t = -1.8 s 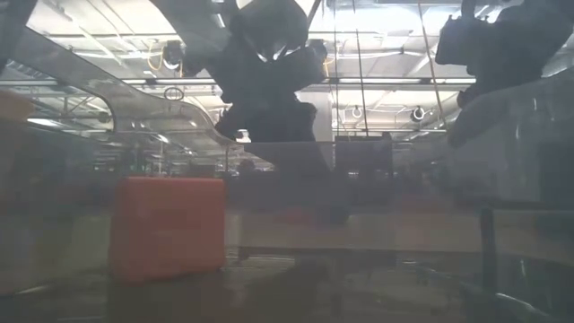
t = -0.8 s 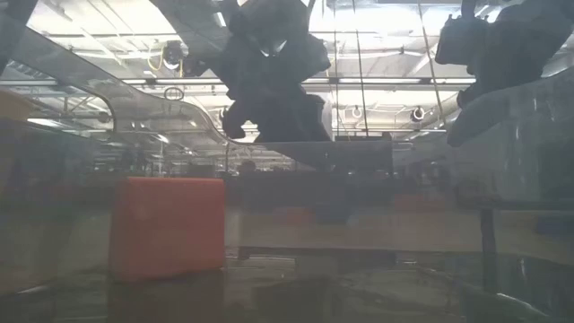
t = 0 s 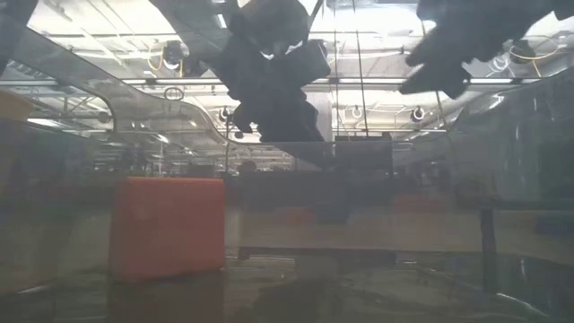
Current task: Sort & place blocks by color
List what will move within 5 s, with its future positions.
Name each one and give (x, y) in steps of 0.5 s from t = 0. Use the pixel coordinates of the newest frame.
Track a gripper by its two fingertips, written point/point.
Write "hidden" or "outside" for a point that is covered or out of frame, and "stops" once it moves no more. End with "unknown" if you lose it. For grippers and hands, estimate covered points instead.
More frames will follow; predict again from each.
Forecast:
robot's left gripper: (332, 163)/(326, 166) (328, 166)/(322, 167) (326, 158)/(322, 157) (327, 152)/(323, 152) stops
robot's right gripper: (399, 80)/(395, 104) (380, 37)/(377, 70) (371, 29)/(371, 64) (369, 52)/(374, 82) (384, 34)/(380, 66) (385, 30)/(378, 62) (389, 40)/(385, 74) (398, 35)/(395, 65) (528, 133)/(536, 154) outside outside

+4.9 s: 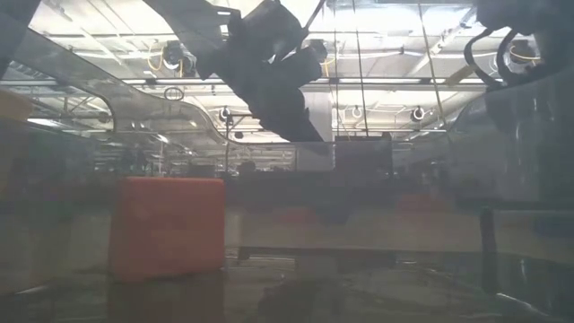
robot's left gripper: (327, 153)/(325, 151) (329, 151)/(327, 149) (330, 151)/(327, 149) (330, 151)/(327, 149) (336, 144)/(335, 141) (366, 98)/(376, 73) (367, 88)/(378, 64) (368, 81)/(377, 59) (370, 75)/(374, 67) (366, 82)/(370, 75) (331, 144)/(335, 137)
robot's right gripper: outside outside outside outside (476, 169)/(471, 173) (398, 124)/(396, 116) (369, 91)/(369, 83) (354, 83)/(353, 74) (352, 90)/(351, 78) (355, 88)/(358, 71) (380, 85)/(390, 72)

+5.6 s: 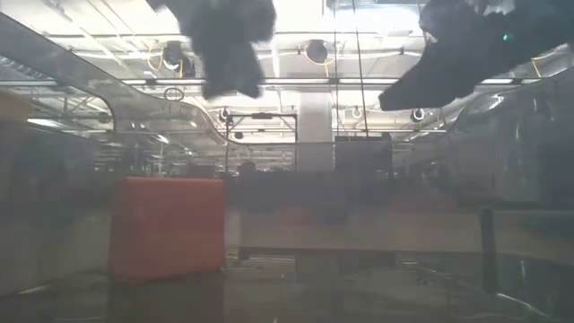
robot's left gripper: (256, 96)/(258, 86) (109, 62)/(112, 48) outside outside (43, 97)/(69, 65) (176, 92)/(196, 71) (202, 104)/(220, 89) stops
robot's right gripper: (376, 112)/(379, 118) (395, 88)/(390, 113) (408, 120)/(405, 141) (429, 138)/(423, 158) (460, 131)/(458, 147) (541, 204)/(539, 205) (546, 211)/(536, 215) (535, 219)/(525, 220) (551, 252)/(536, 242) (537, 247)/(531, 242) (482, 173)/(480, 177)

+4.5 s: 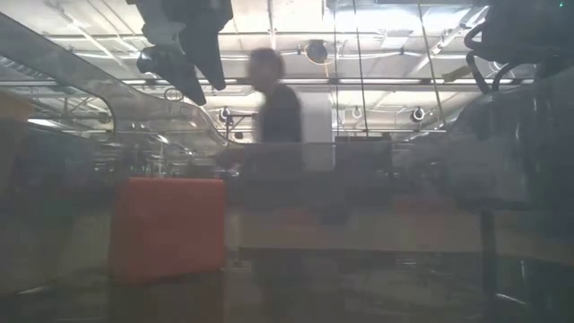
robot's left gripper: (205, 104)/(222, 90) (205, 104)/(222, 90) (205, 104)/(222, 90) (204, 104)/(221, 91) (202, 105)/(217, 92) (106, 117)/(117, 117) (68, 136)/(39, 138) (71, 194)/(38, 206) (77, 205)/(48, 215) (70, 208)/(39, 216) (54, 210)/(46, 213)
robot's right gripper: (537, 247)/(531, 242) (482, 173)/(480, 177) outside/(521, 26) outside outside outside (552, 14)/(506, 77) (523, 43)/(488, 95) (517, 47)/(483, 97) stops

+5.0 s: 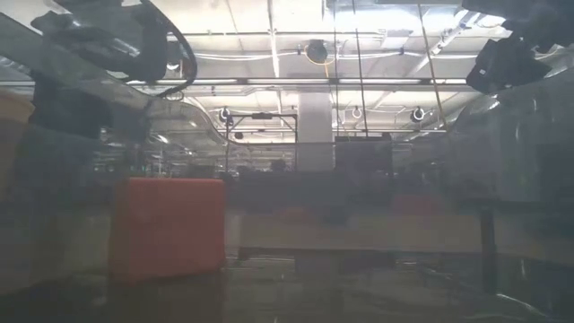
robot's left gripper: (54, 210)/(46, 213) (71, 208)/(69, 212) (85, 209)/(87, 211) (152, 198)/(156, 197) (174, 192)/(174, 192) (126, 199)/(139, 190) (61, 185)/(80, 185) (51, 189)/(74, 190) (59, 213)/(86, 212) (49, 223)/(69, 222) (114, 195)/(129, 192)
robot's right gripper: (517, 48)/(481, 96) (517, 48)/(481, 96) (517, 48)/(480, 96) (506, 51)/(473, 97) (506, 50)/(473, 97) (508, 51)/(472, 96) (512, 58)/(472, 99) (523, 111)/(482, 145) (523, 114)/(483, 147) (523, 113)/(482, 146) (513, 90)/(473, 129)

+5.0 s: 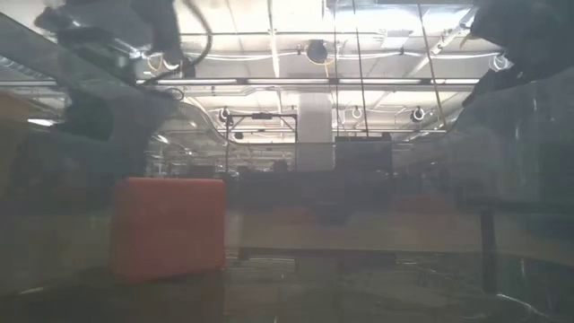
robot's left gripper: (114, 195)/(129, 192) (245, 138)/(255, 130) (256, 144)/(265, 138) (260, 153)/(275, 144) (295, 109)/(303, 85) (311, 48)/(310, 14) (313, 42)/(311, 6) (313, 43)/(312, 7) (313, 44)/(312, 8) stops
robot's right gripper: (513, 90)/(473, 129) (455, 86)/(433, 117) (393, 109)/(392, 123) (384, 133)/(390, 141) (414, 171)/(428, 168) (429, 189)/(444, 187) (430, 192)/(447, 193) (424, 204)/(442, 204) (430, 208)/(438, 207) (424, 195)/(432, 195) (404, 151)/(409, 156)

